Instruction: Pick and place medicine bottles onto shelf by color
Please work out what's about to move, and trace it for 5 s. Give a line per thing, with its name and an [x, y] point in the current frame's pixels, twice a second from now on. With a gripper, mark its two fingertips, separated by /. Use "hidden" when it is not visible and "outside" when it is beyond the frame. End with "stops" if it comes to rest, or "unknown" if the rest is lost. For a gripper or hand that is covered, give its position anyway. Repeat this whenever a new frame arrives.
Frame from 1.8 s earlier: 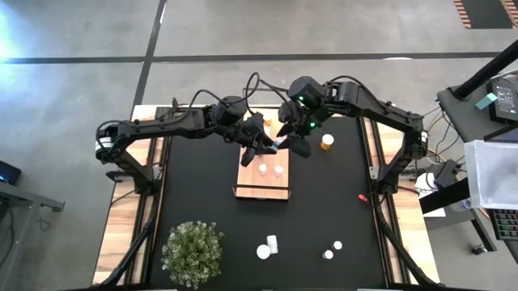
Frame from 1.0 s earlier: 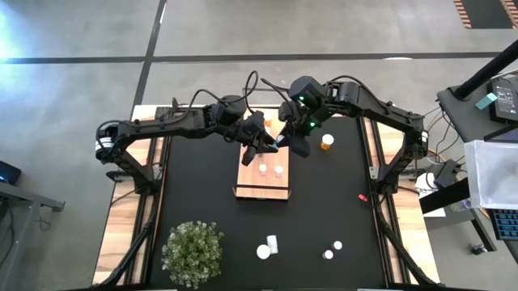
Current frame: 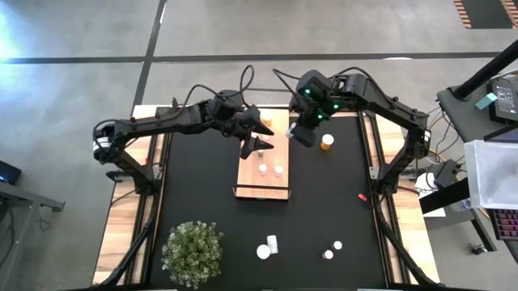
robot's left gripper: [273, 135]/[273, 146] [261, 124]/[264, 135] stops
robot's right gripper: [291, 131]/[292, 126] [285, 139]/[288, 135] [282, 144]/[285, 140] [278, 153]/[281, 149] [276, 152]/[279, 148] [276, 153]/[279, 149] stops

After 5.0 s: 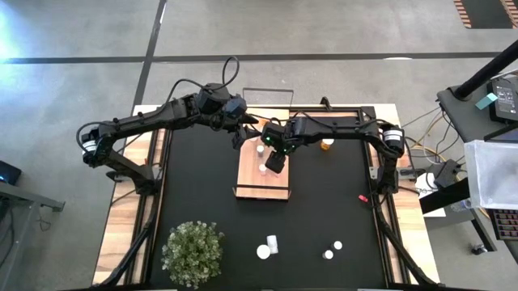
robot's right gripper: [273, 156]/[277, 148] [283, 141]/[287, 132] [315, 140]/[321, 133] [323, 140]/[330, 134] [320, 137]/[327, 130] [317, 136]/[327, 128] [314, 138]/[328, 128] [318, 144]/[331, 134] [318, 143]/[331, 132] [320, 143]/[329, 135] [320, 141]/[327, 135]

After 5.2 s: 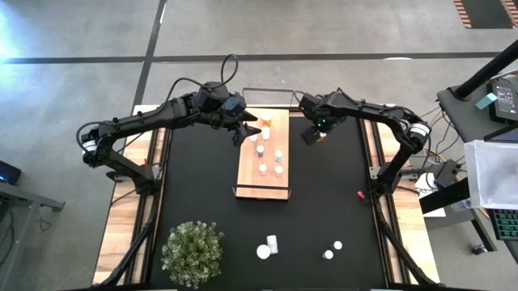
orange bottle with white cap: [321, 135] [305, 124] [291, 122] [286, 121] [283, 121] stops
robot's left gripper: [257, 119]/[261, 130] [256, 121]/[259, 131] [248, 119]/[252, 129] [240, 114]/[244, 125] [238, 111]/[242, 121] [237, 111]/[241, 121] [237, 111]/[241, 121] [238, 110]/[242, 121] [238, 110]/[243, 120] [242, 105]/[248, 113] [253, 112]/[258, 119]
robot's right gripper: [314, 134]/[322, 128] [295, 124]/[303, 119] [285, 122]/[293, 116] [279, 122]/[287, 116] [277, 121]/[284, 115] [277, 122]/[285, 116] [277, 122]/[285, 115] [277, 121]/[287, 112] [287, 122]/[295, 112] [317, 151]/[324, 140] [339, 185]/[340, 172]

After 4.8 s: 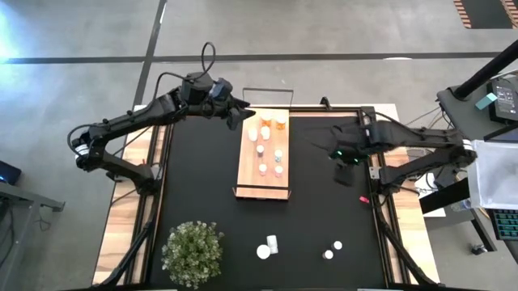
purple bottle with white cap: [336, 246] [336, 246] [336, 246] [336, 246] [336, 246] [336, 246] [336, 246] [336, 245] [336, 245] [336, 244] [340, 234]
robot's left gripper: [250, 105]/[255, 112] [255, 121]/[259, 128] [258, 131]/[260, 139] [265, 135]/[266, 144] [269, 136]/[269, 145] stops
robot's right gripper: [335, 168]/[337, 155] [332, 208]/[334, 198] [343, 236]/[342, 224] [354, 240]/[350, 228] [351, 251]/[346, 239] [345, 251]/[340, 240] [345, 250]/[340, 239] [338, 257]/[334, 246] [334, 256]/[331, 246] [334, 254]/[332, 249] [338, 247]/[338, 243]

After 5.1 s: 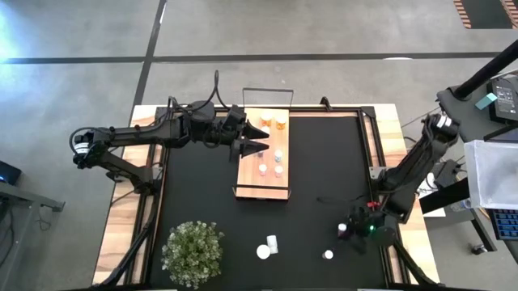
purple bottle with white cap: [342, 230] [338, 191] [316, 171] [293, 161] [274, 152] [273, 149] [273, 148] [274, 148] [274, 147] [276, 141] [280, 143]
robot's left gripper: [269, 136]/[269, 146] [269, 138]/[267, 151] [266, 141]/[264, 154] [264, 139]/[263, 152] [273, 142]/[272, 154] [275, 142]/[273, 152] [275, 145]/[274, 149] [274, 147]/[274, 150] [274, 148]/[273, 151] [273, 151]/[273, 154] [270, 147]/[270, 152]
robot's right gripper: [339, 241]/[339, 237] [331, 197]/[333, 193] [310, 176]/[312, 172] [286, 166]/[288, 162] [270, 159]/[271, 155] [269, 156]/[271, 152] [270, 155]/[272, 151] [272, 153]/[274, 148] [274, 152]/[275, 148] [276, 148]/[278, 143] [281, 150]/[282, 145]

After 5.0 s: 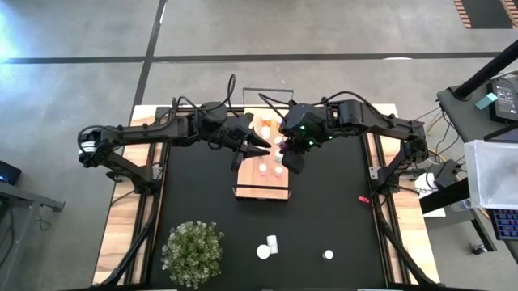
purple bottle with white cap: [280, 143] [279, 152] [275, 153] [274, 152] [274, 153] [274, 153] [274, 156] [261, 150] [248, 150] stops
robot's left gripper: [270, 147]/[270, 152] [273, 138]/[271, 151] [275, 142]/[274, 155] [275, 147]/[273, 158] [275, 149]/[273, 157] [275, 151]/[273, 156] [274, 152]/[273, 157] [266, 148]/[265, 153] [245, 147]/[246, 151] stops
robot's right gripper: [281, 150]/[282, 145] [280, 159]/[282, 154] [276, 160]/[277, 156] [274, 160]/[276, 155] [274, 160]/[275, 155] [274, 160]/[275, 155] [276, 162]/[278, 151] [292, 146]/[295, 135] [296, 146]/[299, 135] stops

